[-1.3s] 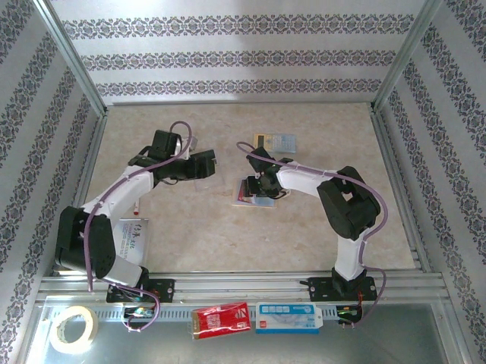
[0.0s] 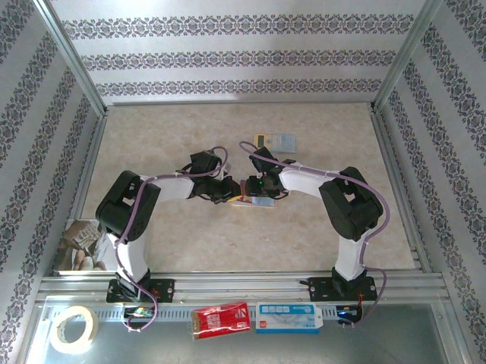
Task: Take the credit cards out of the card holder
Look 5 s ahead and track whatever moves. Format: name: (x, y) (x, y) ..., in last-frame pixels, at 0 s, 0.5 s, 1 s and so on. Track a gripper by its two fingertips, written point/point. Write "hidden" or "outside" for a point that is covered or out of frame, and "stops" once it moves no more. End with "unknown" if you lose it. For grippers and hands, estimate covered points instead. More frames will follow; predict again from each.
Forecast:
robot's left gripper: (242, 196)/(243, 195) (241, 195)/(242, 195) (241, 195)/(242, 195) (240, 193)/(244, 192) (240, 183)/(241, 183) (239, 186)/(239, 186) (239, 187)/(239, 187) (239, 187)/(239, 187) (239, 187)/(239, 187) (237, 187)/(240, 186) (240, 180)/(244, 179)
robot's right gripper: (249, 190)/(261, 191) (250, 190)/(261, 190) (275, 185)/(288, 187) (264, 173)/(276, 175) (255, 184)/(258, 185) (252, 186)/(255, 187) (252, 189)/(254, 190) (251, 189)/(253, 190) (250, 189)/(252, 191) (251, 188)/(252, 188) (258, 189)/(258, 189)

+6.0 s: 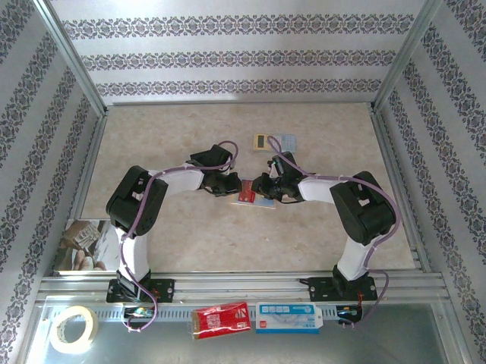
red credit card: (247, 191) (248, 191) (250, 191) (250, 191) (249, 191) (257, 188) (260, 178) (254, 162) (245, 153) (229, 148) (214, 143)
robot's left gripper: (239, 191)/(242, 191) (240, 191)/(242, 190) (239, 191)/(242, 190) (239, 191)/(242, 190) (239, 191)/(242, 190) (238, 190)/(243, 189) (235, 173)/(245, 169) (238, 168)/(247, 160) (248, 157)/(250, 154) (248, 153)/(248, 153) (212, 147)/(212, 147)
robot's right gripper: (251, 187)/(254, 189) (253, 188)/(257, 189) (254, 185)/(257, 187) (255, 187)/(259, 189) (253, 188)/(256, 190) (261, 187)/(261, 187) (267, 176)/(267, 176) (262, 158)/(262, 158) (260, 152)/(260, 152) (261, 152)/(263, 154) (265, 158)/(272, 169)

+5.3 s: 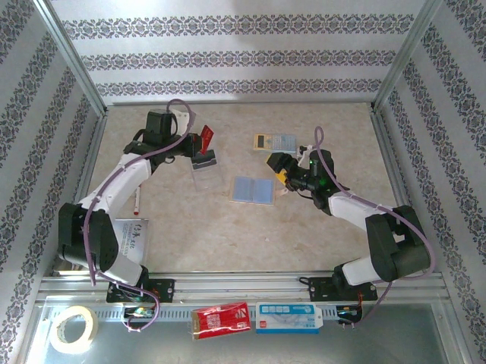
red credit card: (205, 140) (204, 146) (204, 154) (204, 161) (205, 165) (206, 168) stops
robot's left gripper: (202, 141)/(202, 141) (196, 142)/(196, 142) (202, 156)/(202, 156) (202, 160)/(202, 160) (200, 160)/(202, 164) (188, 136)/(196, 142) (160, 149)/(184, 149) (151, 155)/(178, 152) (155, 154)/(181, 151) (164, 157)/(188, 155) (196, 172)/(211, 170)
robot's right gripper: (267, 158)/(276, 171) (270, 160)/(281, 171) (270, 163)/(282, 174) (270, 163)/(282, 175) (270, 164)/(282, 176) (263, 169)/(280, 179) (243, 183)/(266, 185) (236, 187)/(256, 185) (236, 190)/(255, 189) (244, 189)/(255, 189) (248, 189)/(254, 189)

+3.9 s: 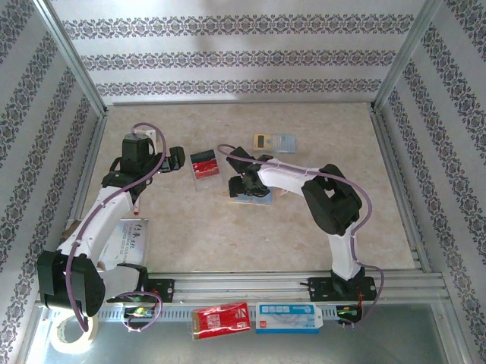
robot's left gripper: (154, 154)/(180, 151) (161, 156)/(186, 154) (187, 167)/(203, 164) (225, 197)/(231, 195) (239, 190)/(242, 189) (239, 194)/(243, 193) (242, 195)/(244, 194) (243, 193)/(244, 193) (246, 192)/(247, 192) (254, 193)/(261, 191) (258, 195)/(267, 194)
robot's right gripper: (235, 191)/(255, 189) (243, 190)/(255, 189) (247, 189)/(255, 189) (249, 189)/(254, 189) (250, 189)/(254, 189) (250, 189)/(254, 189) (250, 188)/(254, 189) (250, 189)/(254, 189) (256, 181)/(266, 183) (263, 178)/(272, 181) (273, 174)/(282, 178)

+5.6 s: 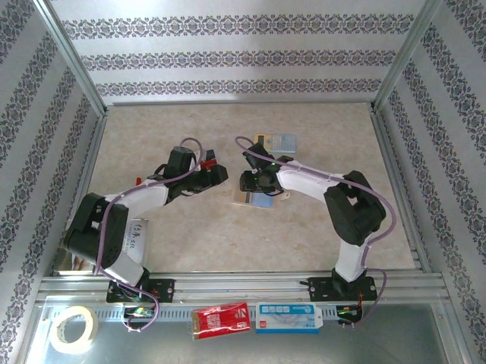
robot's left gripper: (215, 181)/(228, 175) (206, 178)/(221, 171) (215, 185)/(226, 180) (233, 197)/(239, 195) (237, 196)/(242, 194) stops

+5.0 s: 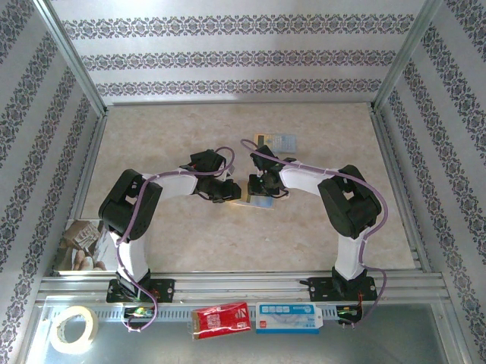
gold credit card: (245, 192) (250, 192) (255, 192) (259, 193) (259, 193) (259, 193) (258, 193) (258, 193) (257, 190) (251, 174) (247, 162)
robot's left gripper: (238, 198)/(242, 198) (240, 197)/(243, 197) (247, 198)/(252, 196) (259, 195)/(267, 193) (248, 189)/(255, 187) (248, 194)/(253, 192) (250, 195)/(255, 194) (252, 194)/(254, 193) (251, 193)/(251, 193) (234, 176)/(234, 176) (242, 163)/(242, 163)
robot's right gripper: (251, 190)/(257, 190) (252, 189)/(257, 190) (260, 175)/(268, 177) (273, 173)/(281, 176) (266, 181)/(272, 183) (263, 189)/(268, 191) (261, 190)/(266, 192) (261, 190)/(266, 192) (261, 190)/(266, 191) (259, 174)/(267, 177) (258, 153)/(264, 160)

